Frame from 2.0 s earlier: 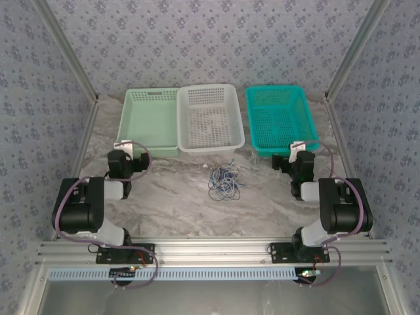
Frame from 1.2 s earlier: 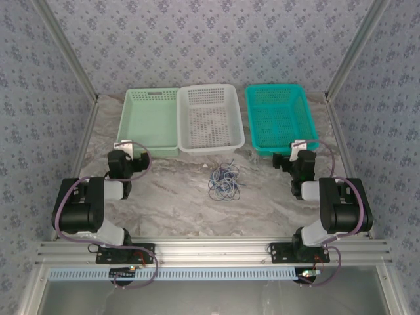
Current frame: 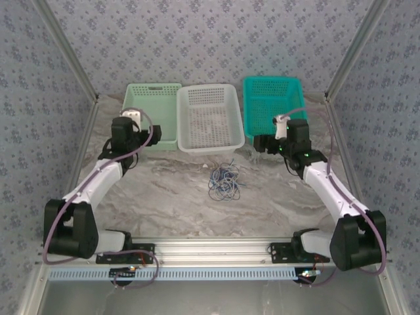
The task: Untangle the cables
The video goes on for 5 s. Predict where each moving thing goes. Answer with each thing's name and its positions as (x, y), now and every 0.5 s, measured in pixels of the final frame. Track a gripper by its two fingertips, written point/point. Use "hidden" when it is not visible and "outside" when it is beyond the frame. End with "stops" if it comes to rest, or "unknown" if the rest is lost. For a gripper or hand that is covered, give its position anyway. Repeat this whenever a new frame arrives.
white cable: (226, 186) (226, 186) (225, 186) (224, 186) (224, 184) (225, 181) (228, 178) (239, 161) (261, 137) (275, 119) (271, 121)
white cable: (225, 177) (225, 177) (225, 177) (223, 178) (222, 179) (223, 182) (225, 188) (227, 188) (229, 185) stops
dark purple cable: (224, 180) (224, 180) (224, 180) (223, 181) (223, 182) (223, 185) (225, 193) stops
tangle of blue cables: (224, 182) (224, 182) (224, 183) (223, 184) (223, 185) (223, 188) (225, 195) (227, 196) stops
robot's left gripper: (136, 128)/(156, 127) (162, 141)/(181, 144) (161, 146)/(180, 150) (165, 149)/(184, 154) (190, 156)/(205, 168) (212, 157)/(224, 171) (227, 155)/(239, 168) (224, 160)/(237, 172) (217, 160)/(231, 170) (216, 164)/(222, 167) (211, 152)/(226, 162)
robot's right gripper: (256, 139)/(274, 138) (222, 180)/(236, 173) (221, 187)/(230, 183) (224, 177)/(224, 177) (230, 162)/(230, 162) (227, 162)/(227, 161) (227, 158)/(227, 157) (245, 135)/(245, 135) (277, 104)/(277, 104) (289, 89)/(290, 89) (284, 88)/(284, 88)

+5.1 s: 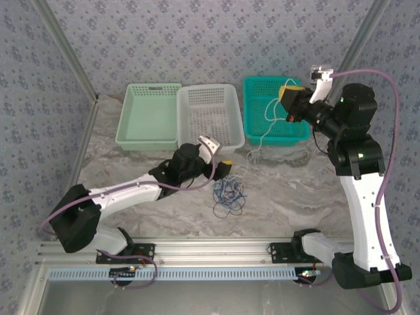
white cable: (269, 122) (262, 116) (267, 104) (272, 91) (280, 102) (272, 129) stops
robot's left gripper: (215, 150)/(230, 163) (237, 164)/(249, 178) (234, 168)/(243, 176) (226, 166)/(237, 176) (216, 161)/(230, 172) (210, 161)/(226, 173) (190, 155)/(212, 165) (186, 158)/(208, 167) stops
robot's right gripper: (282, 89)/(282, 89) (274, 86)/(274, 86) (292, 57)/(292, 57) (292, 50)/(292, 50) (286, 70)/(287, 70) (274, 98)/(291, 102) (241, 158)/(254, 156) (234, 174)/(245, 170) (234, 177)/(246, 169) (232, 170)/(239, 166) (236, 166)/(236, 166)

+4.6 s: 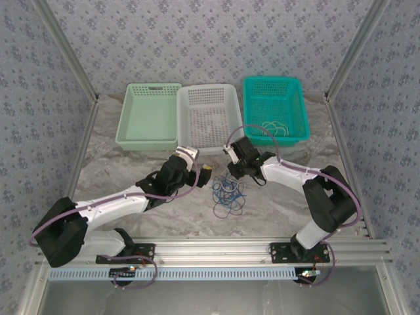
white cable: (228, 182) (228, 182) (228, 182) (228, 182) (227, 181) (228, 176) (235, 161) (252, 135) (273, 109) (269, 116) hidden
robot's left gripper: (186, 159)/(208, 168) (187, 159)/(208, 168) (188, 160)/(209, 169) (188, 159)/(209, 168) (187, 161)/(208, 170) (187, 161)/(208, 171) (203, 162)/(222, 173) (217, 157)/(235, 169) (215, 161)/(234, 172) (213, 163)/(232, 174) (199, 162)/(220, 167)
robot's right gripper: (233, 168)/(236, 165) (236, 166)/(239, 165) (222, 167)/(233, 168) (216, 171)/(226, 173) (218, 170)/(226, 172) (221, 161)/(221, 161) (228, 156)/(228, 156) (229, 152)/(229, 152) (269, 106)/(269, 106) (270, 104)/(271, 104) (257, 112)/(270, 114)

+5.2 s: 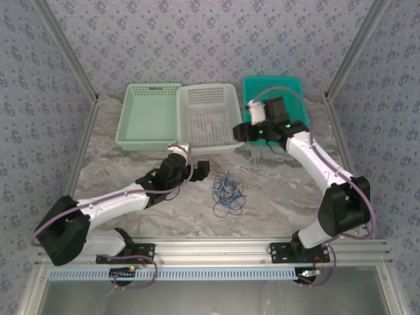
dark purple cable: (228, 192) (228, 192) (228, 192) (225, 185) (223, 176) (226, 163) (232, 148) (233, 134) (232, 131) (230, 128) (225, 124)
tangle of blue cables: (229, 194) (229, 194) (229, 194) (226, 192) (225, 188) (225, 187) (227, 187) (227, 186) (225, 185) stops
robot's left gripper: (184, 160)/(206, 162) (167, 162)/(189, 162) (166, 164)/(188, 164) (176, 163)/(196, 164) (201, 161)/(221, 167) (204, 160)/(224, 164) (199, 162)/(220, 166) (197, 166)/(218, 170) (184, 156)/(207, 159) (202, 157)/(220, 169) (216, 152)/(234, 164)
robot's right gripper: (235, 132)/(247, 130) (217, 176)/(227, 168) (220, 178)/(221, 177) (219, 164)/(219, 164) (216, 156)/(216, 156) (215, 145)/(215, 145) (237, 118)/(237, 118) (241, 102)/(242, 101) (241, 100)/(241, 100) (235, 104)/(235, 104) (226, 104)/(226, 104)

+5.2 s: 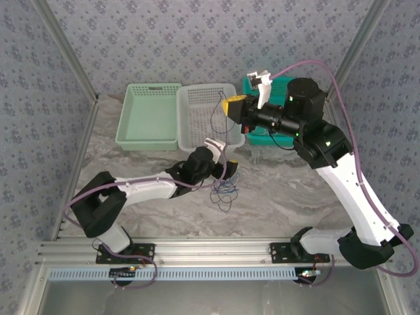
dark purple cable: (222, 122) (236, 106) (244, 84) (241, 64) (243, 59) (246, 57) (249, 56) (245, 59) (235, 61) (242, 60) (238, 64)
tangle of blue cables: (224, 184) (223, 185) (225, 181) (232, 172) (233, 171) (231, 171) stops
robot's left gripper: (216, 152)/(234, 161) (212, 158)/(229, 165) (197, 157)/(219, 164) (188, 157)/(211, 164) (214, 140)/(235, 149) (223, 147)/(238, 155) (216, 153)/(229, 159) (211, 148)/(231, 159) (217, 139)/(237, 151) (230, 142)/(236, 145) (222, 161)/(228, 164)
robot's right gripper: (224, 103)/(224, 103) (247, 68)/(248, 67) (258, 40)/(258, 40) (252, 9)/(253, 9) (230, 22)/(230, 22) (242, 12)/(242, 12) outside (263, 1)/(263, 1) (241, 13)/(241, 13) (248, 16)/(248, 16) (284, 5)/(284, 5)

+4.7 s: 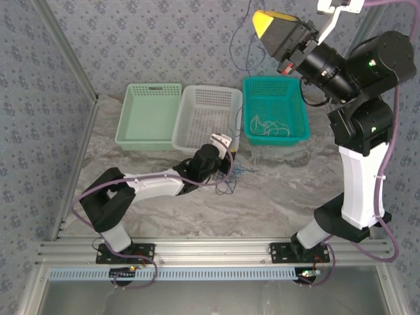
dark purple cable: (245, 60) (233, 66) (221, 72) (211, 88) (213, 128) (215, 140) stops
robot's left gripper: (229, 149)/(233, 151) (211, 157)/(222, 162) (177, 161)/(195, 166) (162, 165)/(182, 168) (161, 165)/(180, 168) (163, 168)/(185, 172) (173, 165)/(196, 170) (174, 165)/(197, 170) (174, 164)/(196, 169) (190, 158)/(210, 168) (199, 153)/(217, 166)
robot's right gripper: (258, 15)/(258, 15) outside (223, 29)/(223, 29) (214, 62)/(214, 62) (212, 92)/(226, 96) (220, 126)/(233, 125) (231, 165)/(242, 161) (229, 160)/(236, 158) (229, 152)/(229, 152) (230, 159)/(230, 159) (224, 158)/(224, 158)

